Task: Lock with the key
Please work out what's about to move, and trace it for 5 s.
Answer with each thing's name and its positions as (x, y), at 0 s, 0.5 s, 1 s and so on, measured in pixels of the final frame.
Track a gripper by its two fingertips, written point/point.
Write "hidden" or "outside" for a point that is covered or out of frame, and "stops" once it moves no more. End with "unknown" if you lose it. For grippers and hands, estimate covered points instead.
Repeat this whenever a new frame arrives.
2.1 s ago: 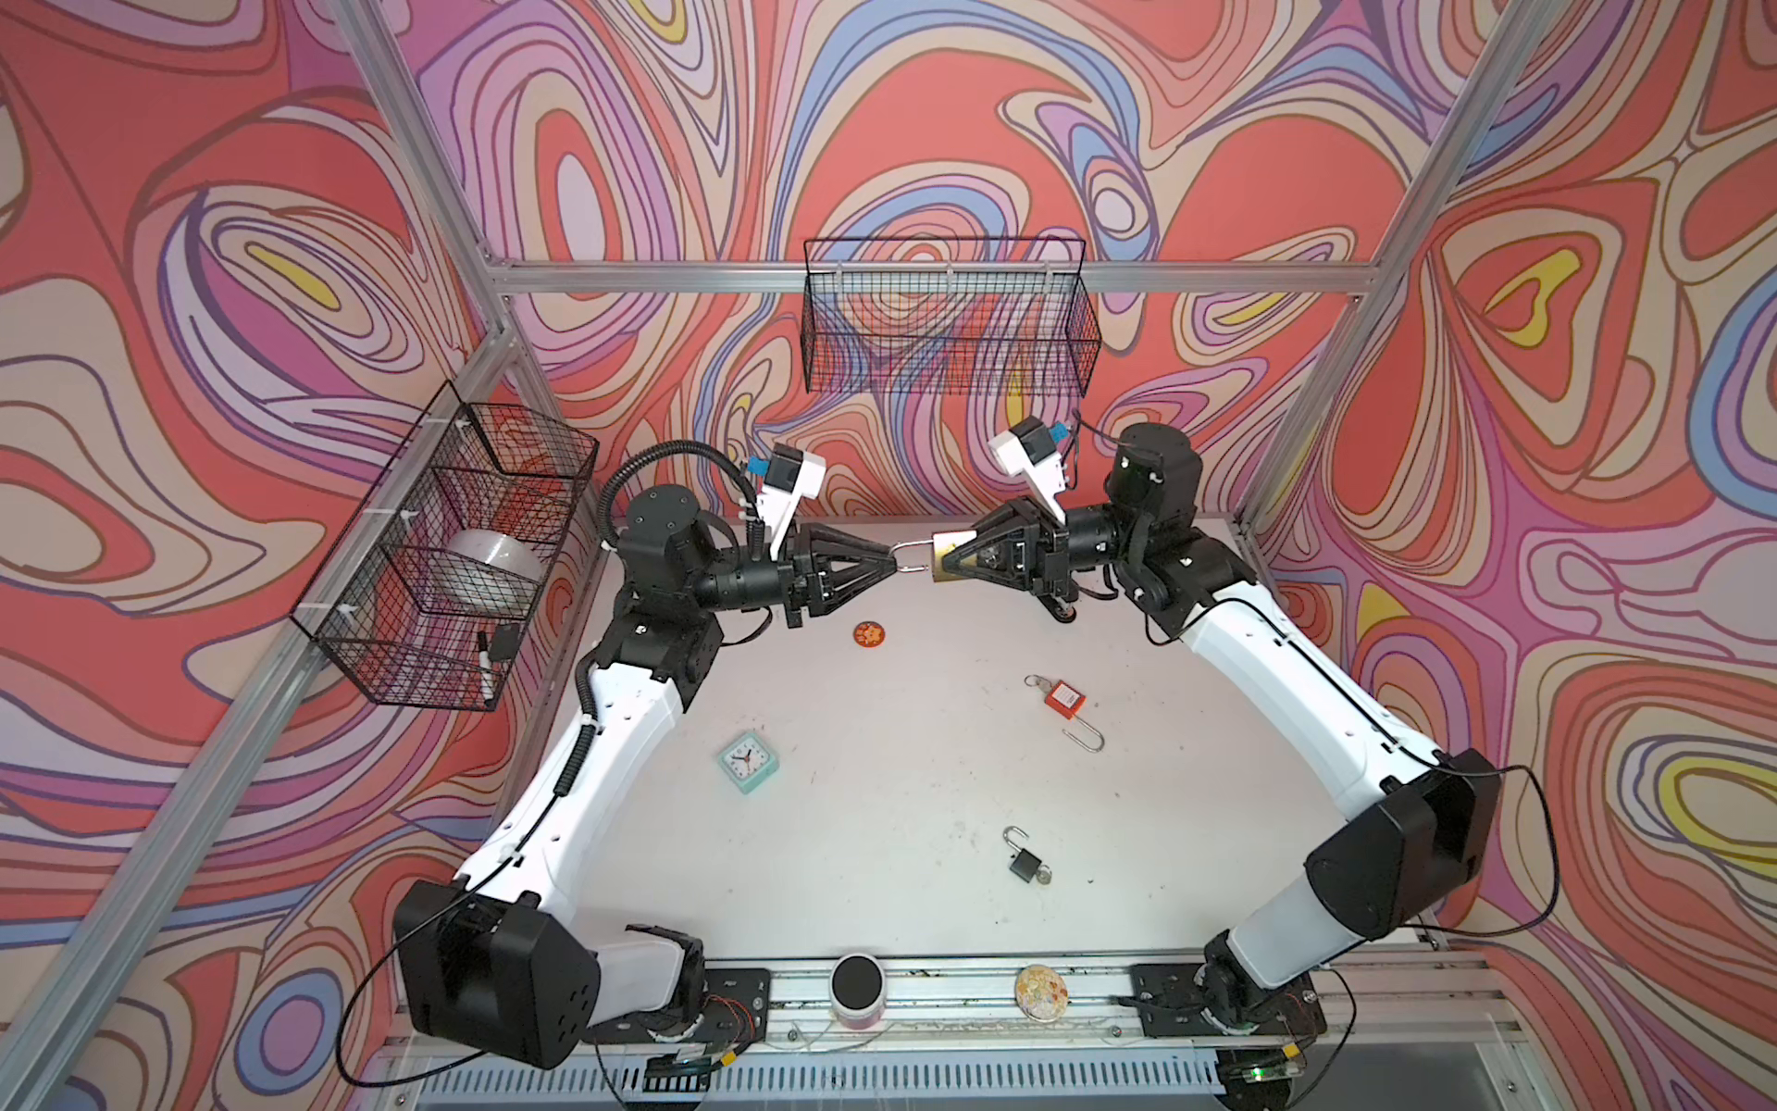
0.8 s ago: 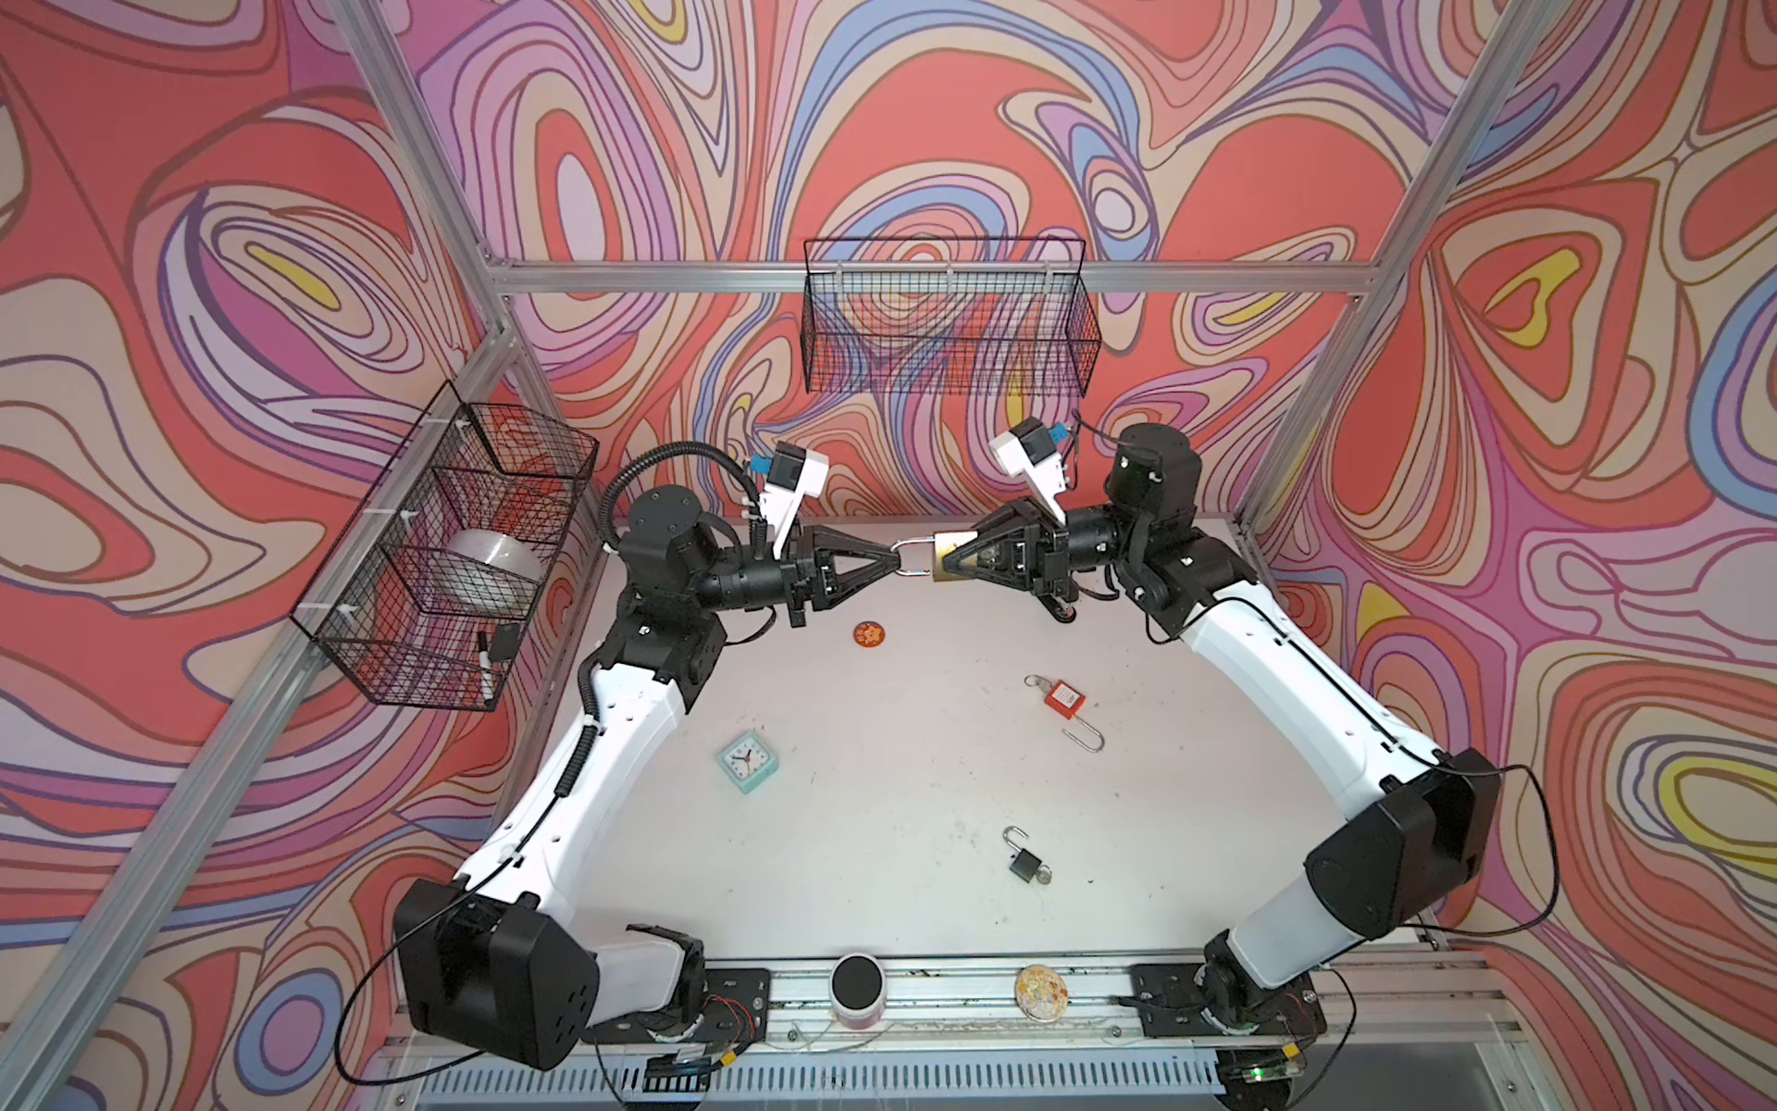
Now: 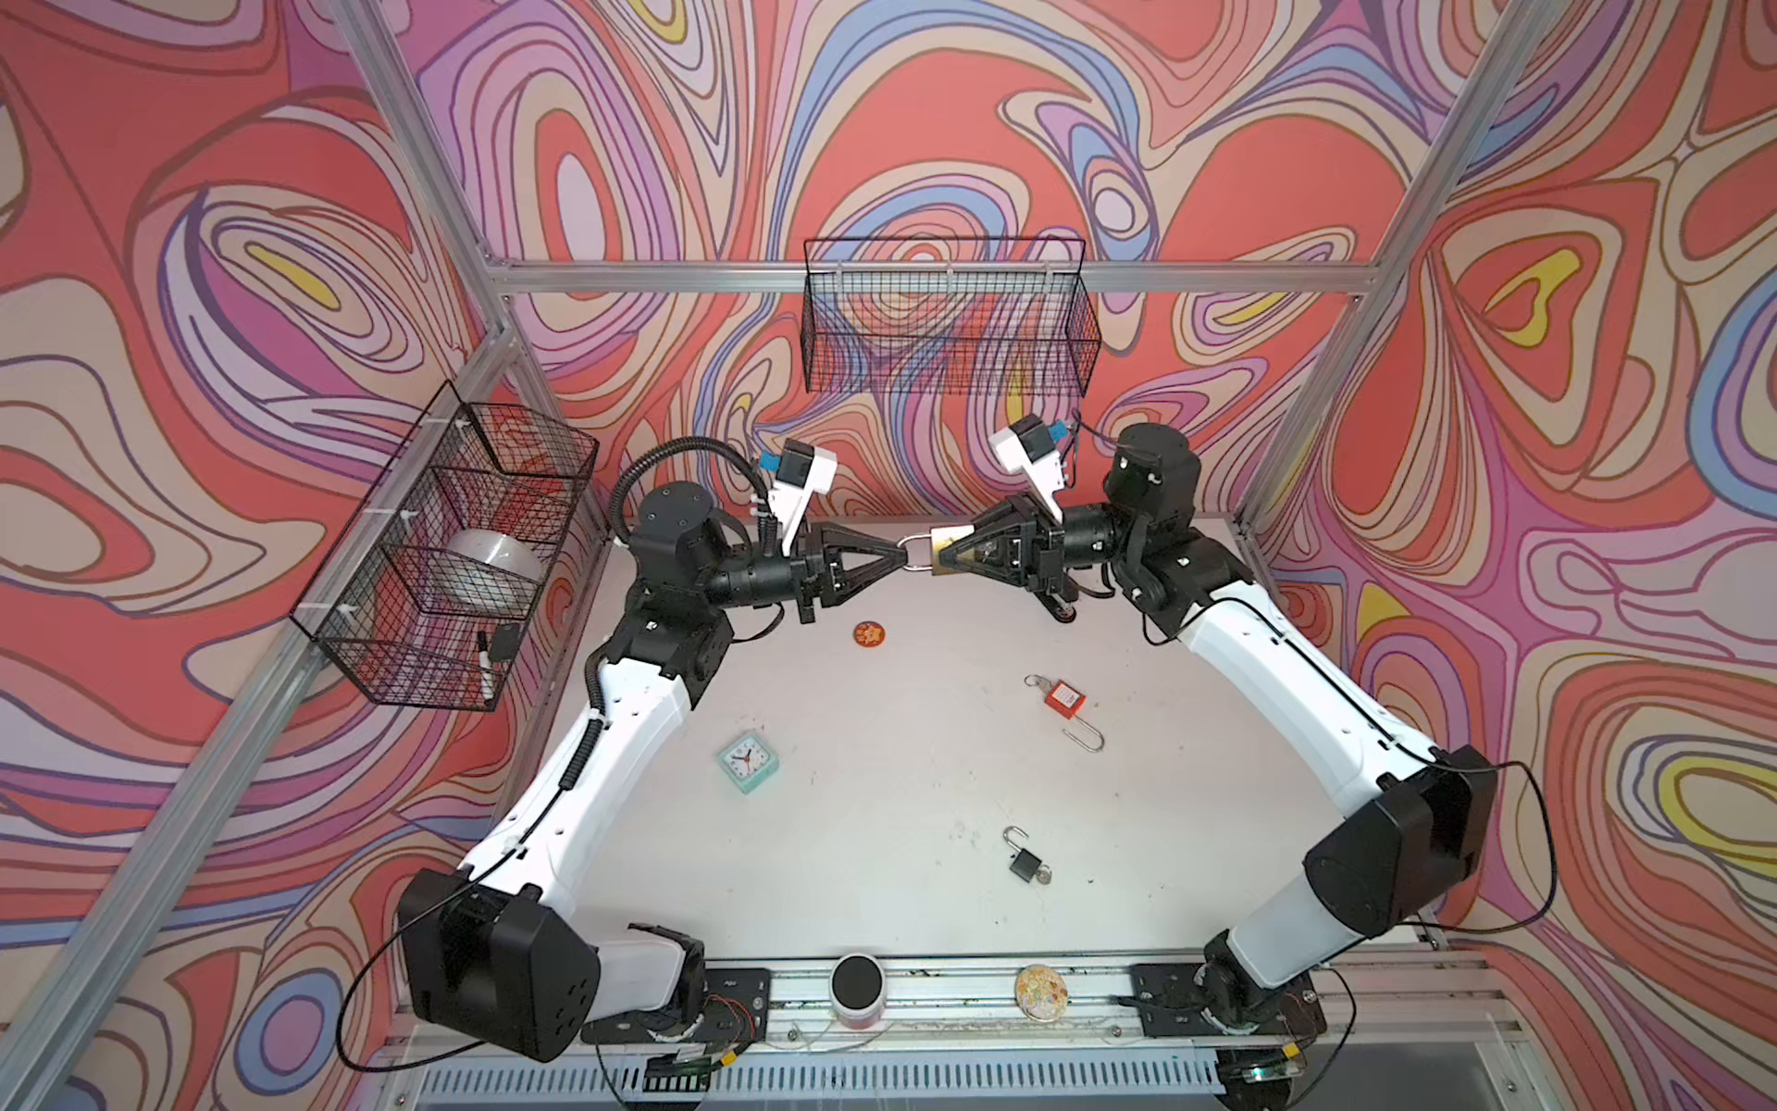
brass padlock: (938, 550) (940, 547) (936, 553) (936, 560) (932, 553) (916, 533) (916, 534) (912, 534) (892, 552) (882, 661) (880, 707)
brass padlock's key: hidden hidden hidden hidden hidden (950, 552) (949, 551) (952, 553) (980, 565) (995, 627) (973, 679)
robot's left gripper: (907, 555)/(908, 557) (912, 545)/(912, 547) (914, 528)/(915, 530) (911, 537)/(915, 547) (911, 542)/(912, 544) (889, 521)/(889, 522) (889, 522)/(889, 523) (886, 526)/(887, 527) (869, 528)/(869, 529) (865, 659)/(866, 659) (866, 691)/(868, 690)
robot's right gripper: (938, 557)/(936, 552) (934, 554)/(932, 549) (935, 560)/(932, 555) (934, 567)/(932, 563) (932, 570)/(928, 561) (952, 574)/(946, 560) (949, 550)/(947, 546) (946, 547)/(946, 547) (993, 560)/(993, 560) (1001, 645)/(1001, 645) (982, 688)/(982, 688)

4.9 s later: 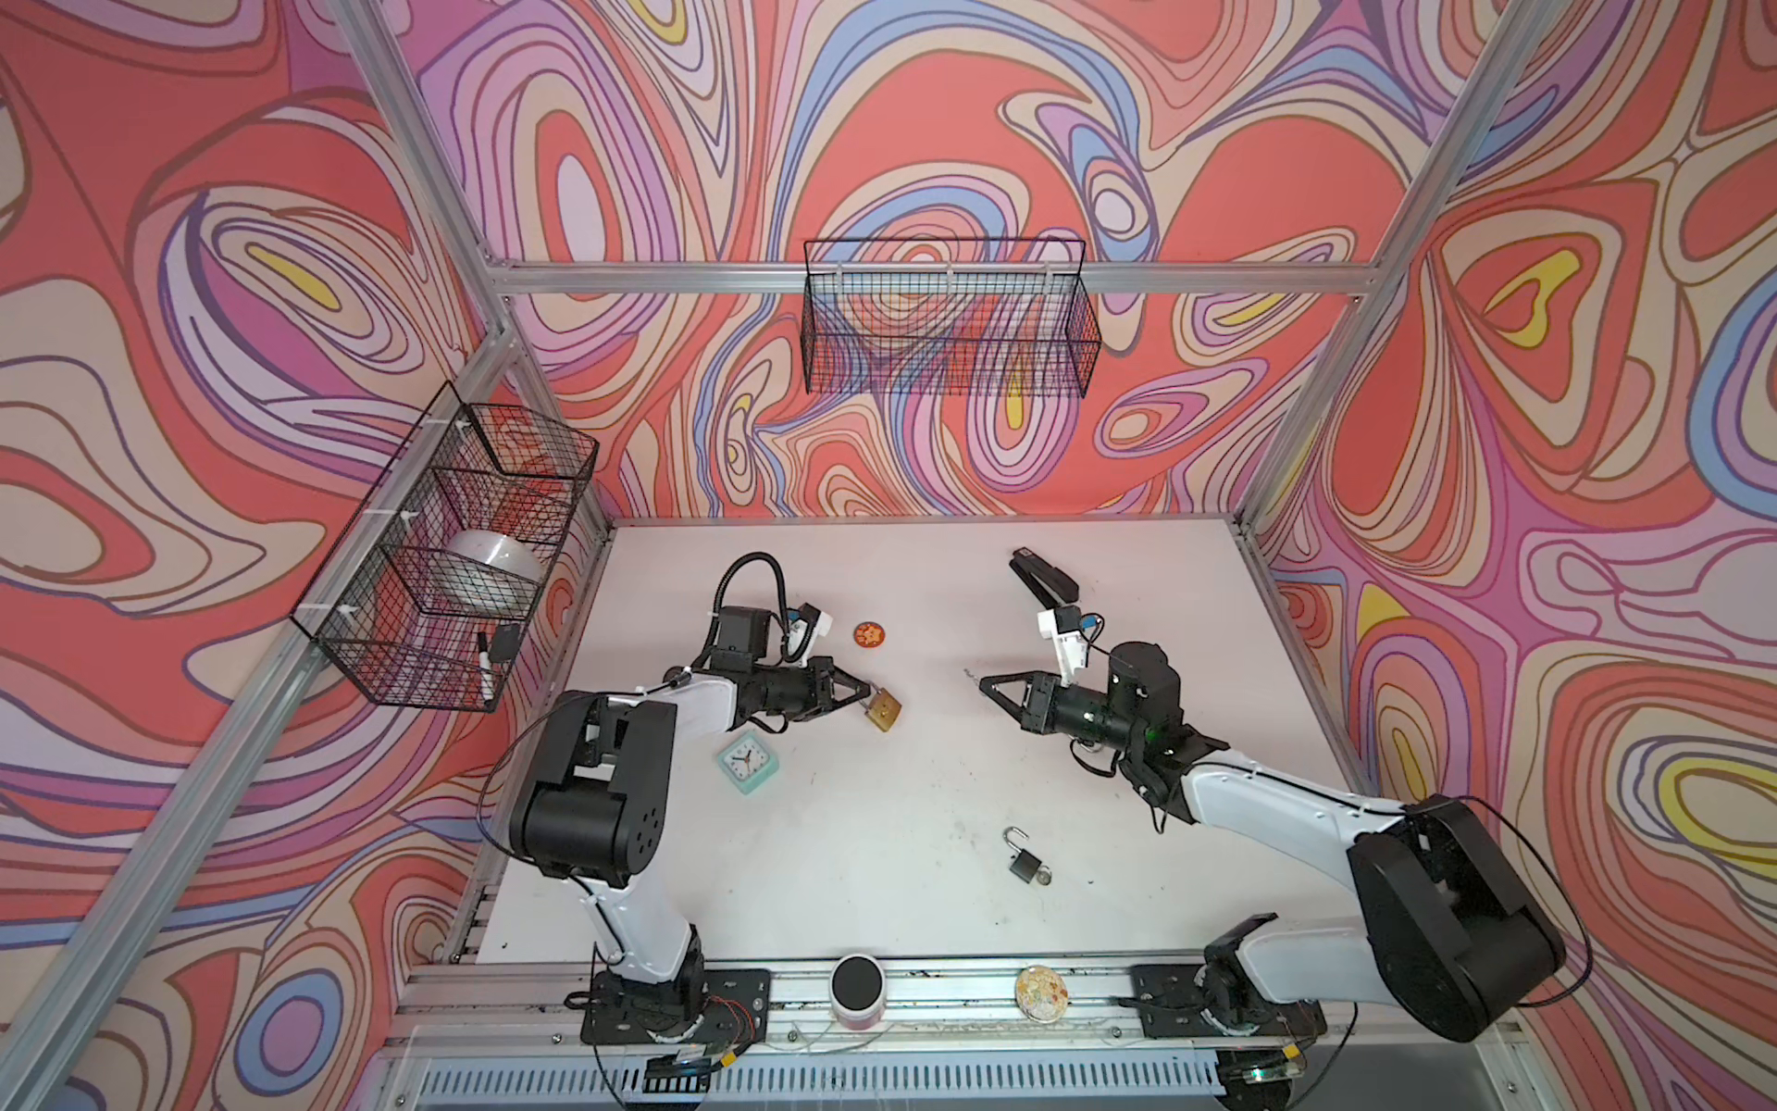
brass padlock's key: (975, 678) (969, 683) (972, 686) (974, 686) (976, 689) (977, 694) (934, 714) (921, 721) stops
robot's left gripper: (866, 691)/(868, 690) (865, 699)/(867, 699) (861, 702)/(871, 699) (862, 688)/(880, 681) (879, 678)/(897, 672) (870, 668)/(891, 662) (850, 660)/(875, 654) (846, 674)/(872, 667) stops
robot's right gripper: (981, 683)/(981, 683) (977, 689)/(977, 689) (980, 693)/(980, 693) (981, 693)/(981, 693) (984, 698)/(984, 698) (988, 699)/(988, 699) (936, 719)/(936, 719) (925, 723)/(925, 723) (917, 715)/(917, 715) (911, 704)/(921, 719) (922, 700)/(941, 720)

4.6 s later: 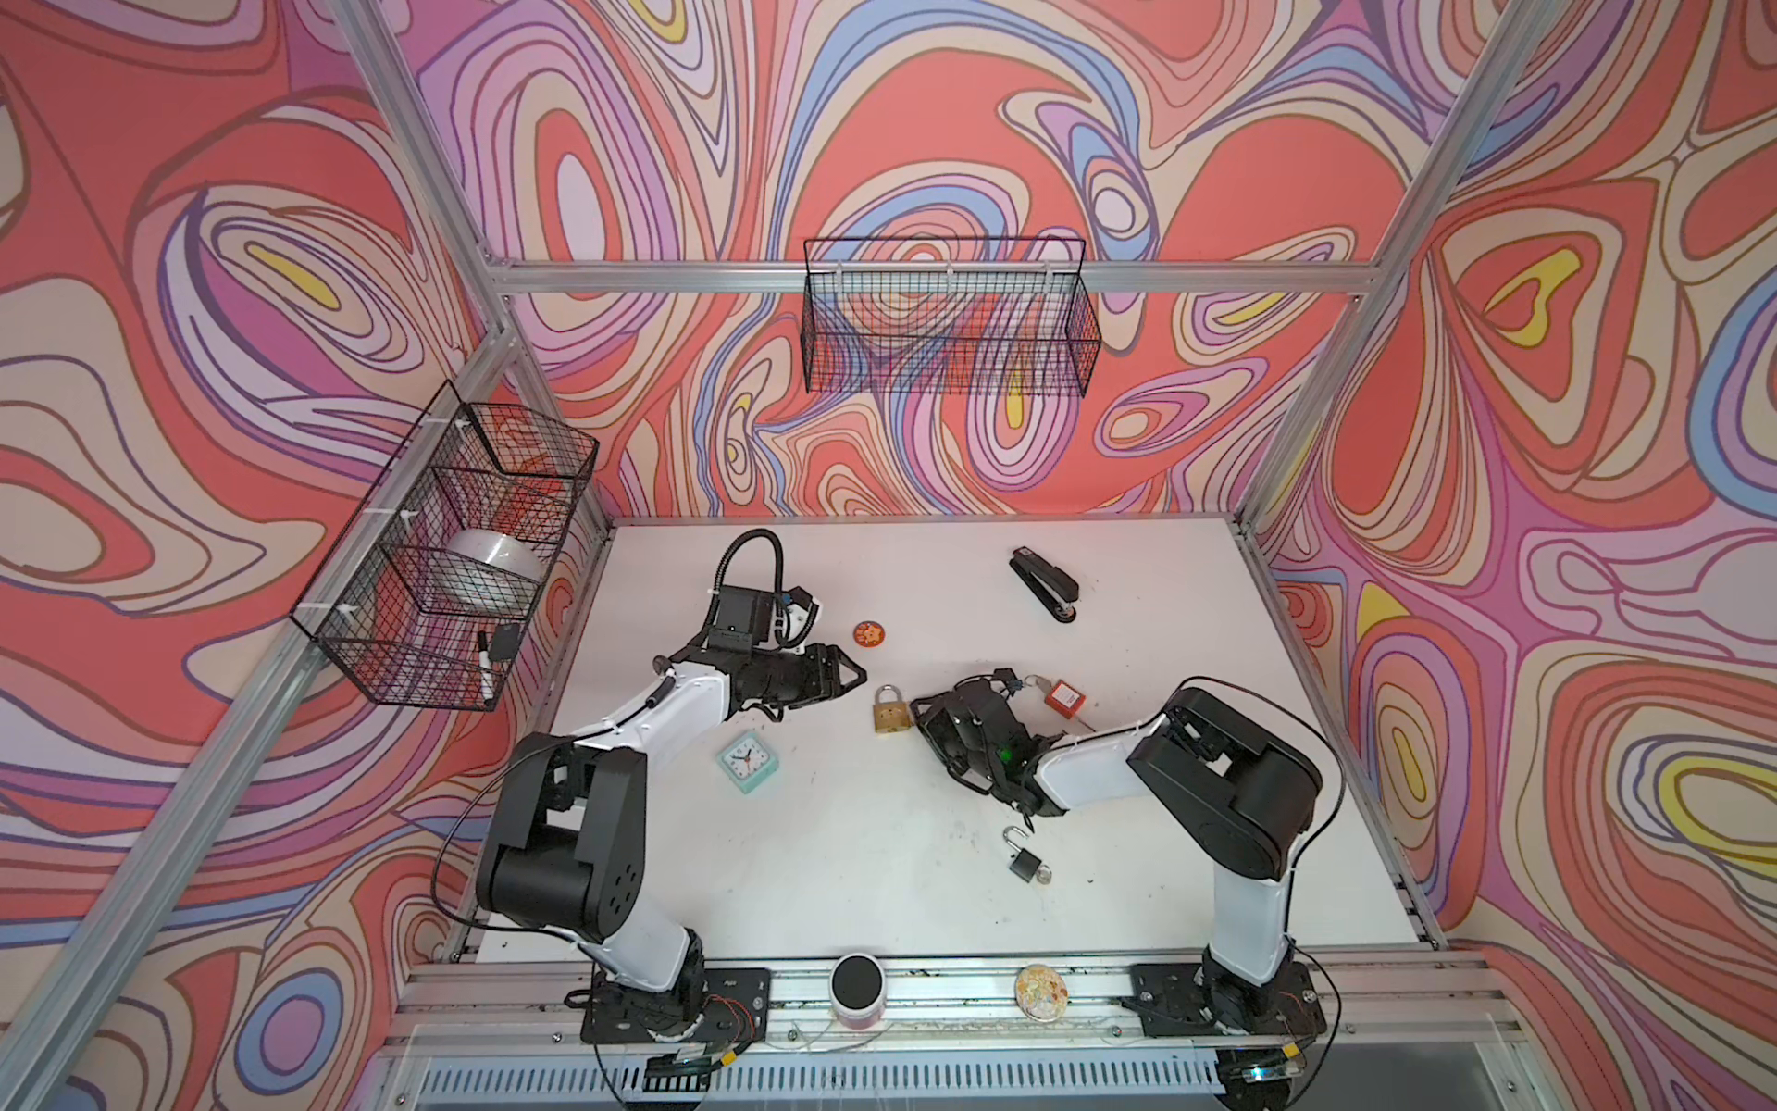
robot's left gripper: (838, 684)/(865, 677) (836, 682)/(863, 674) (835, 682)/(862, 674) (846, 687)/(873, 681) (852, 690)/(879, 684) (853, 693)/(881, 688) (876, 705)/(902, 702) (900, 734)/(919, 726) stops
robot's right gripper: (914, 703)/(926, 720) (926, 692)/(949, 709) (977, 750)/(1012, 749) (1012, 836)/(1054, 837) (999, 865)/(1039, 862) (994, 879)/(1024, 874) (1008, 872)/(1028, 868) (953, 781)/(971, 776) (915, 761)/(931, 752) stops

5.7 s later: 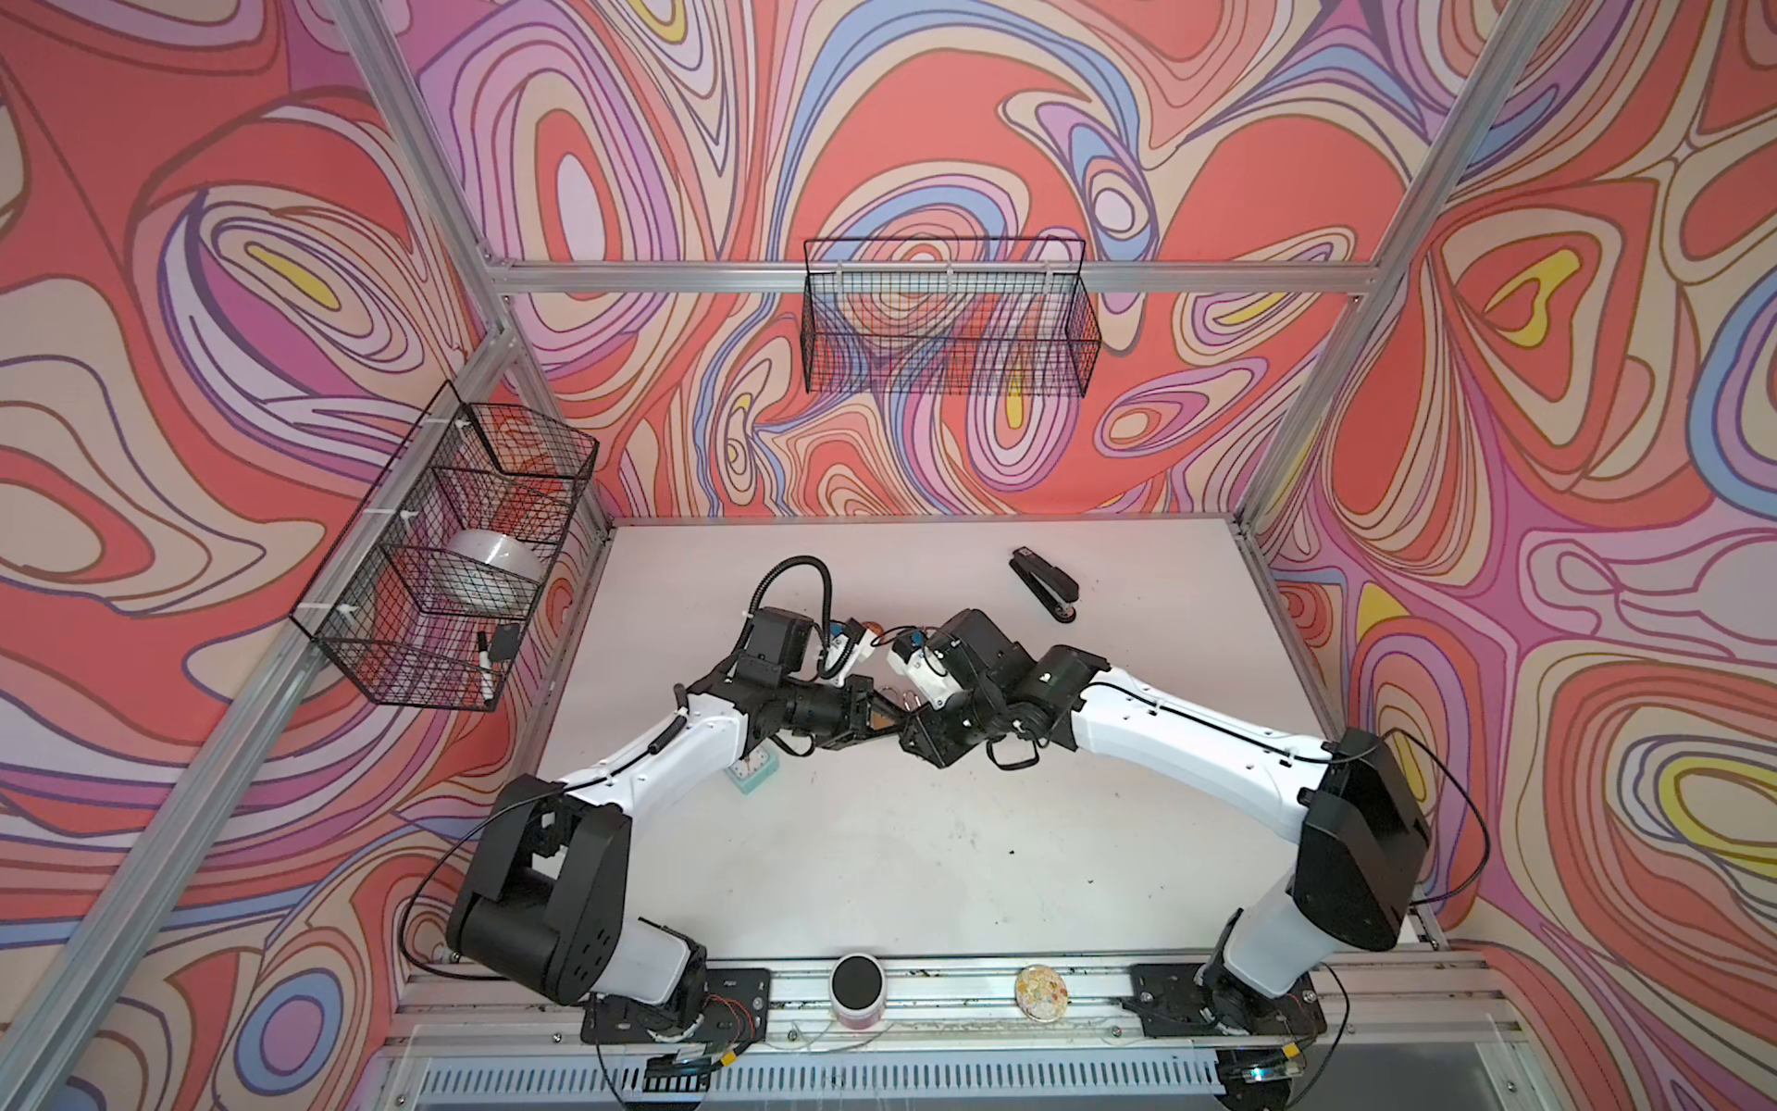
black padlock: hidden (908, 672) (902, 573) (902, 523) (903, 520) (904, 521) (907, 524) (910, 527) (914, 531) (938, 572) (931, 574)
black padlock's silver key: hidden hidden (919, 553) (923, 540) (926, 538) (927, 540) (929, 543) (932, 546) (936, 550) (963, 580) (958, 579)
robot's left gripper: (908, 725)/(909, 725) (905, 670)/(909, 668) (901, 551)/(903, 549) (897, 527)/(898, 526) (904, 523)/(905, 521) (906, 523)/(906, 522) (904, 527)/(905, 526) (903, 530)/(905, 528) (897, 541)/(904, 536) (894, 538)/(901, 536) (904, 557)/(911, 553)
robot's right gripper: (904, 743)/(919, 733) (906, 703)/(938, 689) (966, 575)/(983, 583) (942, 546)/(943, 553) (912, 536)/(910, 540) (908, 536)/(907, 539) (915, 528)/(914, 530) (912, 529)/(912, 531) (929, 536)/(929, 538) (946, 573)/(948, 574) (938, 578)/(939, 579)

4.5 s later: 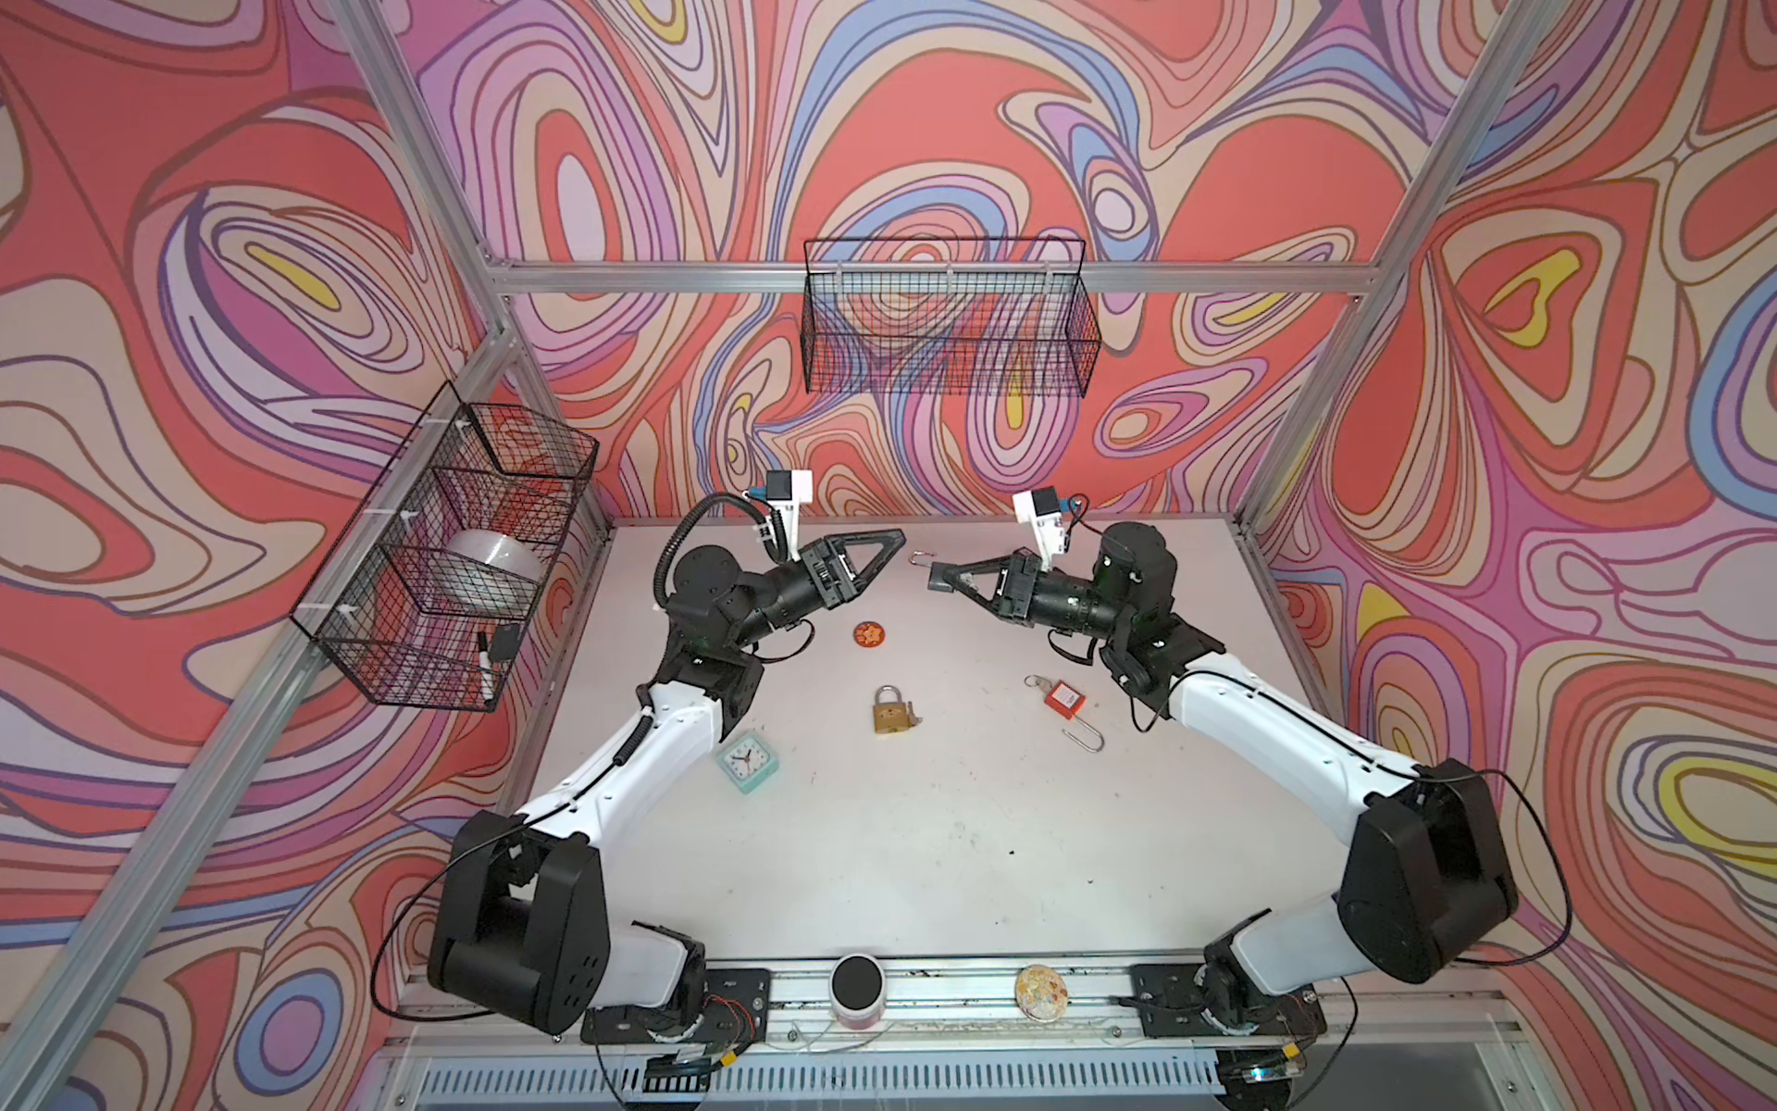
robot's left gripper: (894, 538)/(901, 536) (904, 557)/(911, 553) (911, 570)/(918, 565) (911, 572)/(918, 568) (908, 569)/(913, 565) (910, 568)/(912, 567) (907, 566)/(909, 565) (907, 567)/(907, 567) (910, 567)/(910, 566) (911, 561)/(912, 560) (895, 549)/(896, 549)
robot's right gripper: (946, 573)/(948, 574) (938, 578)/(939, 579) (937, 570)/(938, 571) (942, 567)/(942, 568) (947, 560)/(947, 561) (945, 565)/(945, 566) (946, 567)/(946, 567) (947, 567)/(947, 568) (944, 565)/(943, 565) (940, 560)/(940, 560) (921, 549)/(921, 550)

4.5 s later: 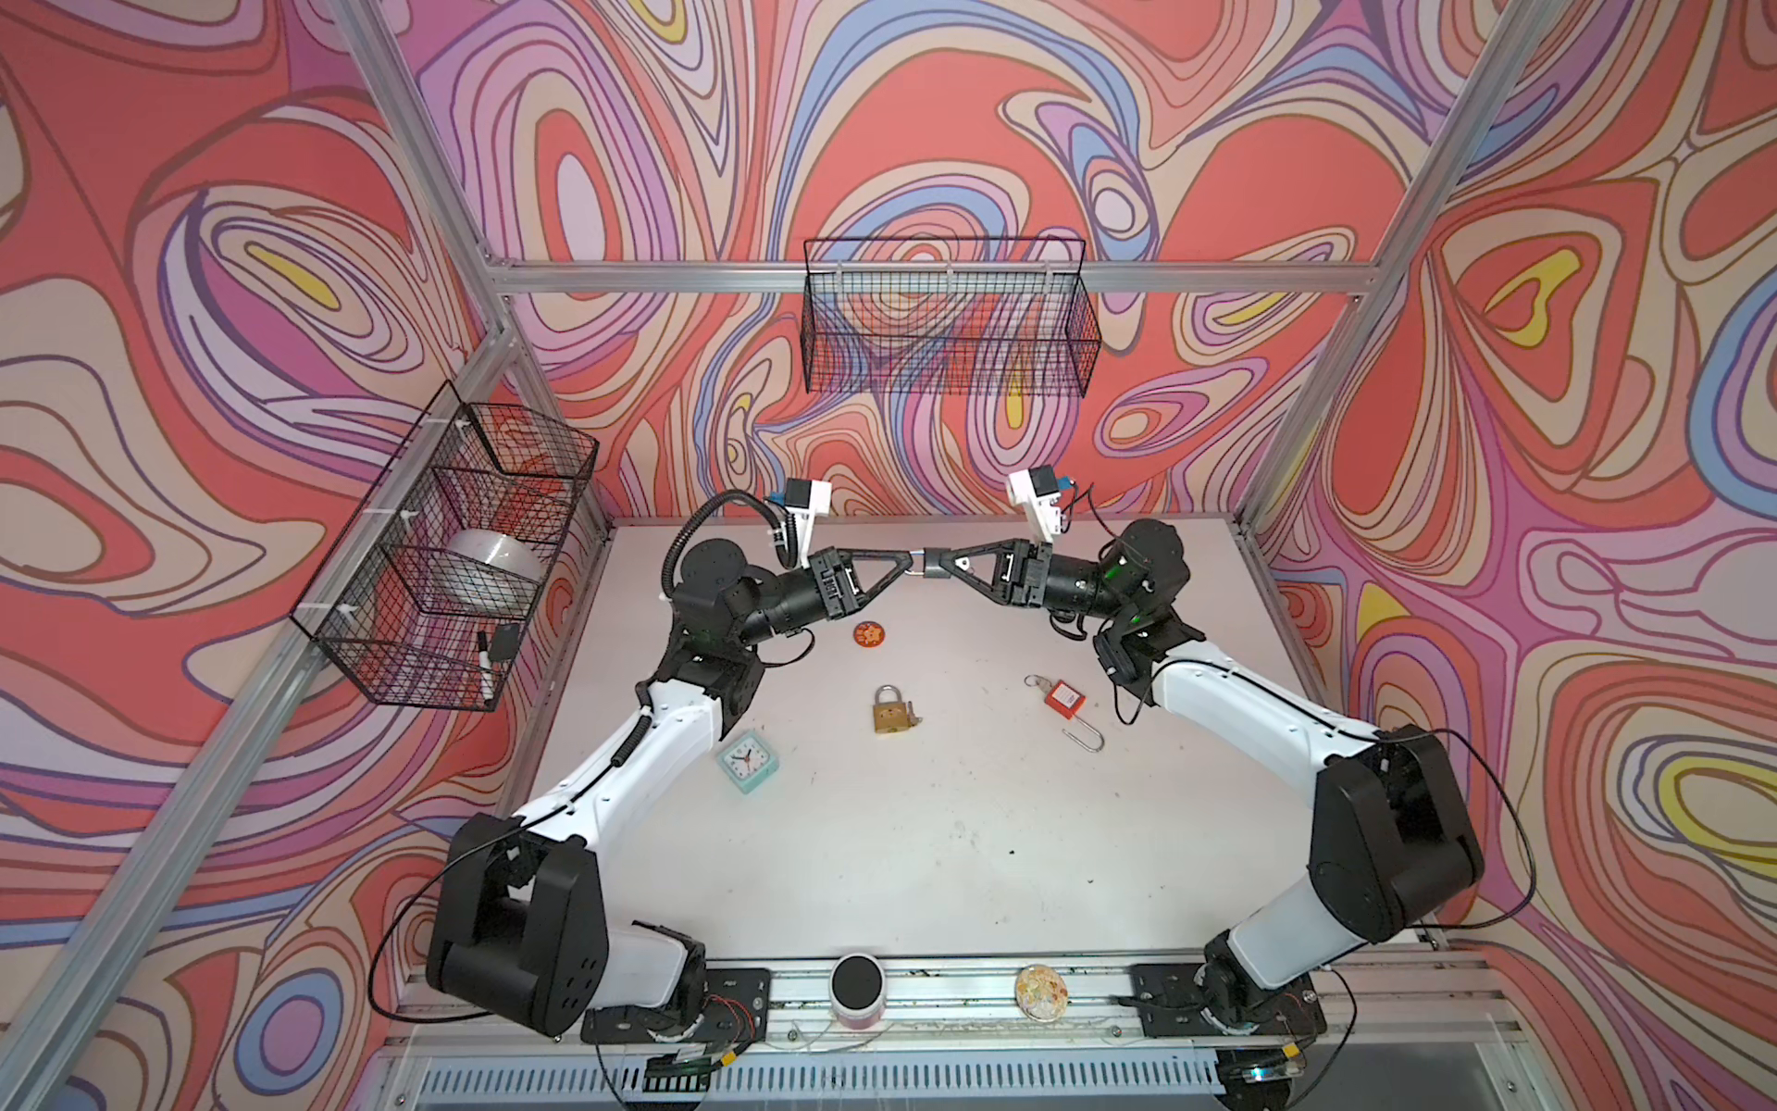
black padlock: (933, 561) (922, 559) (911, 557) (902, 557) (902, 561) (902, 563) (915, 605) (936, 673) (942, 708) stops
black padlock's silver key: (961, 564) (949, 563) (937, 562) (929, 561) (946, 561) (964, 561) (985, 581) (1003, 610) (1012, 627) stops
robot's left gripper: (911, 561)/(912, 560) (895, 549)/(896, 549) (881, 551)/(881, 550) (881, 552)/(881, 552) (882, 557)/(882, 556) (883, 560)/(884, 559) (890, 575)/(890, 575) (936, 673)/(937, 673) (938, 691)/(939, 691) stops
robot's right gripper: (940, 560)/(940, 560) (921, 549)/(921, 550) (922, 567)/(921, 570) (931, 562)/(929, 564) (930, 561)/(930, 561) (966, 564)/(966, 564) (995, 564)/(995, 564) (1015, 608)/(1015, 608) (1025, 630)/(1025, 630) stops

